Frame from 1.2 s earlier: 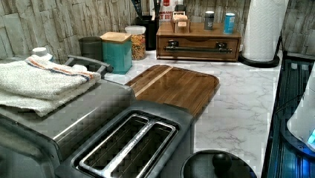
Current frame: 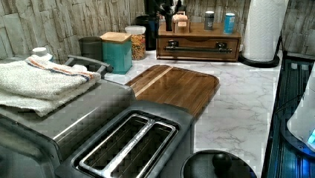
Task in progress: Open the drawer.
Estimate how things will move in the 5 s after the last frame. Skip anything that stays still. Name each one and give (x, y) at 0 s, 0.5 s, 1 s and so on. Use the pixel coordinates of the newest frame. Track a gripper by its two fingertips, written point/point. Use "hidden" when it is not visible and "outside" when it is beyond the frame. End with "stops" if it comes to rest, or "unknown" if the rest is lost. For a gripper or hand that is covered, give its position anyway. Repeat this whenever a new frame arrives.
black robot gripper: (155, 37)/(169, 30) (168, 34)/(175, 28) (187, 33)/(190, 27) (190, 43)/(189, 36) (192, 49)/(189, 41) (193, 48)/(191, 40) (193, 48)/(191, 41) (194, 49)/(193, 42) (195, 50)/(194, 43) (192, 56)/(193, 48) (191, 61)/(193, 51)

